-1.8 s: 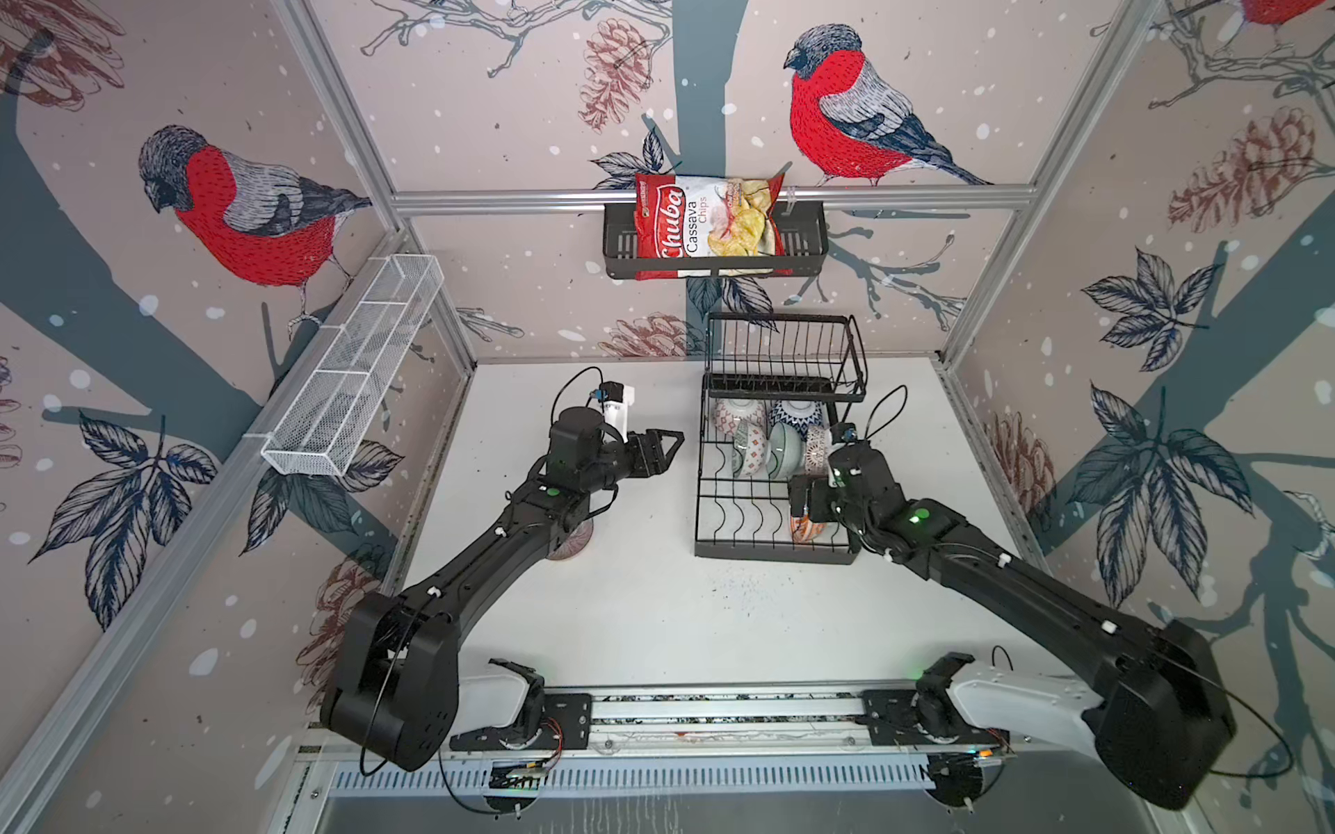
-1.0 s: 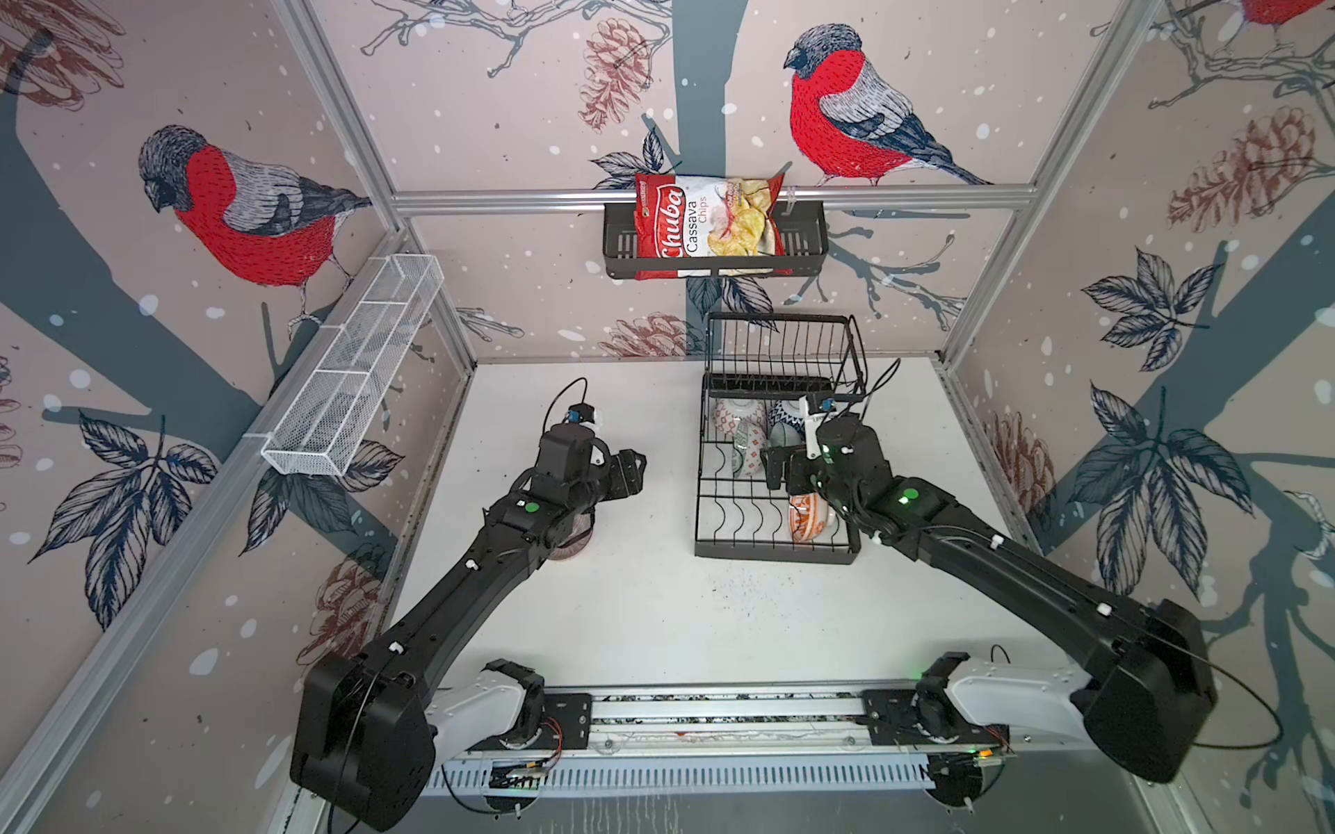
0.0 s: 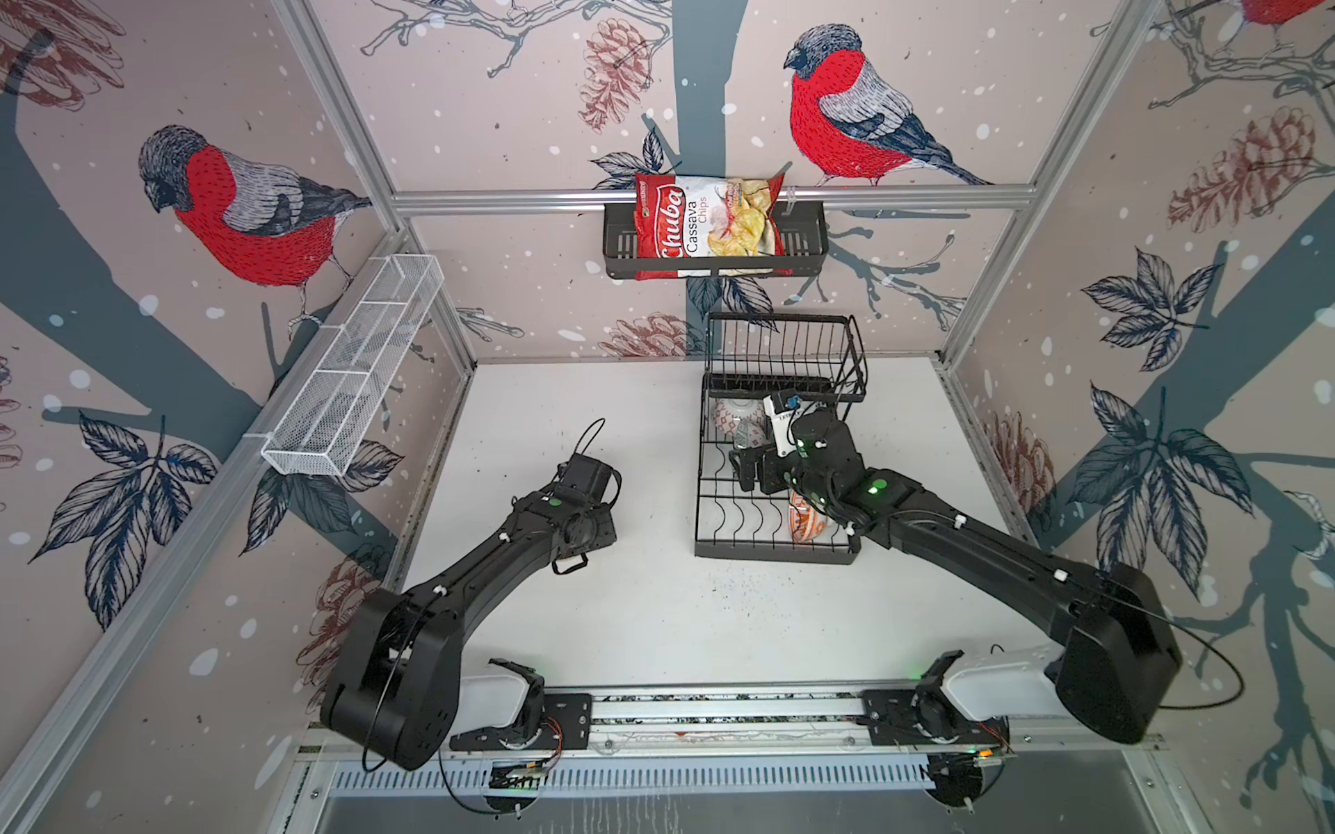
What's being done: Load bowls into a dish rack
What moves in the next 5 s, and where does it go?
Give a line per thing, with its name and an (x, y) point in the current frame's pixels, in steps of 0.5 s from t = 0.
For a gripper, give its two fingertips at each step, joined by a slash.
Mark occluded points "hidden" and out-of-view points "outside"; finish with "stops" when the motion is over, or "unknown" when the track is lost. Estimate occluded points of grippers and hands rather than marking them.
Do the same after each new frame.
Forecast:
pale pink bowl: hidden hidden hidden hidden (657, 450) (670, 452) (671, 452) (672, 452) (682, 454) (718, 453) (748, 468)
robot's left gripper: (582, 537)/(602, 531) (588, 532)/(594, 530) (585, 528)/(590, 527) (616, 475)/(619, 474) (653, 444)/(656, 443) (678, 444)/(680, 443) (681, 446)/(683, 445) (681, 443)/(683, 442) (679, 442)/(692, 435) (678, 434)/(701, 425) (655, 431)/(681, 422)
robot's right gripper: (730, 455)/(778, 443) (727, 462)/(774, 448) (720, 469)/(765, 454) (696, 490)/(735, 469) (669, 500)/(704, 475) (655, 487)/(692, 462) (658, 477)/(690, 458) (659, 470)/(689, 454) (668, 475)/(698, 460) (697, 474)/(730, 463) (731, 488)/(767, 481)

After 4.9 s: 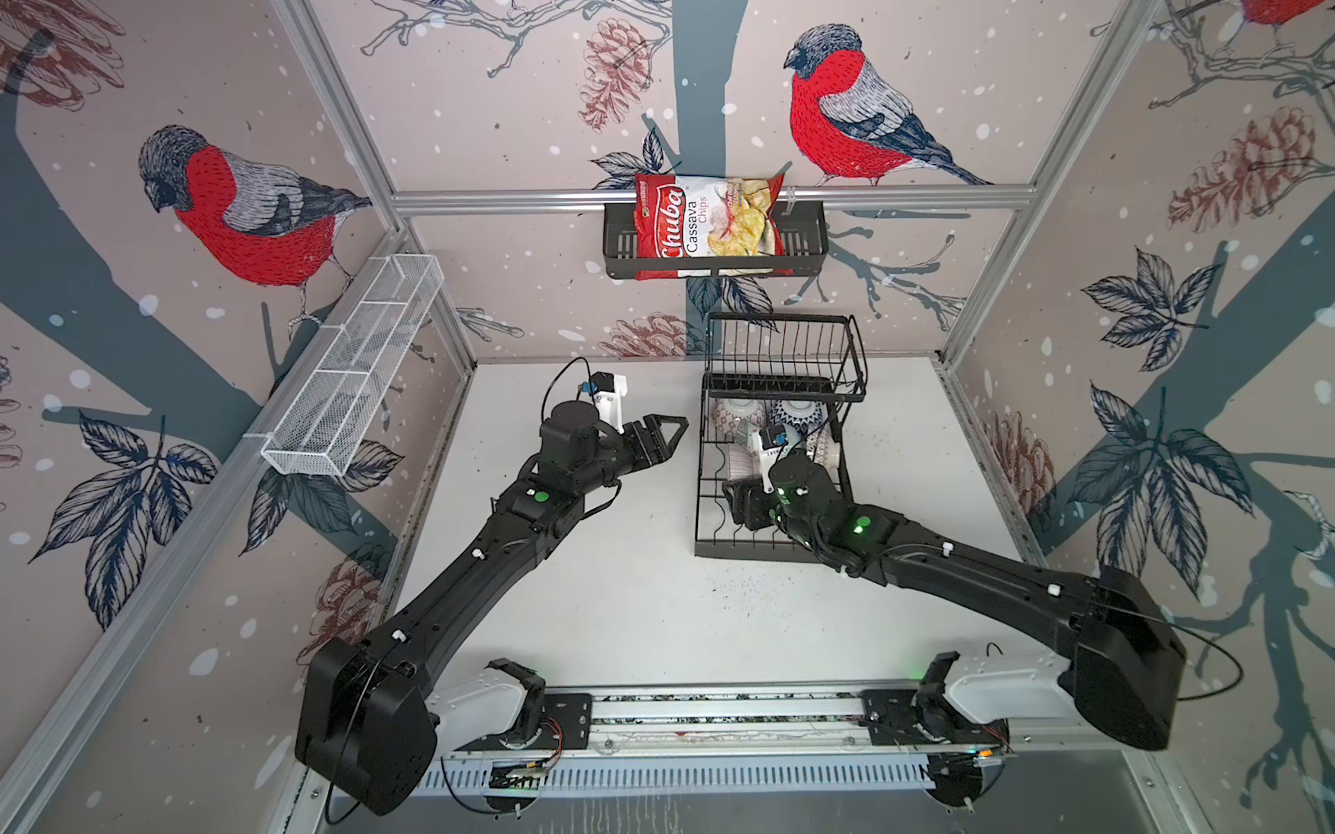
pale pink bowl: (745, 465) (760, 481) (770, 495) stops
robot's left gripper: (661, 431)/(686, 422) (631, 427)/(660, 418) (615, 427)/(645, 418) (612, 428)/(643, 419) (610, 430)/(641, 421) (609, 429)/(640, 420) (608, 430)/(639, 421) (581, 429)/(616, 418) (490, 480)/(541, 457) (472, 505)/(521, 481) (493, 482)/(543, 466)
robot's right gripper: (724, 486)/(759, 478) (758, 495)/(795, 490) (755, 509)/(791, 503) (744, 512)/(779, 505) (741, 506)/(775, 501) (747, 515)/(789, 511) (746, 501)/(796, 497) (771, 456)/(824, 460) (887, 433)/(939, 460) (907, 464)/(958, 489) (903, 471)/(955, 491)

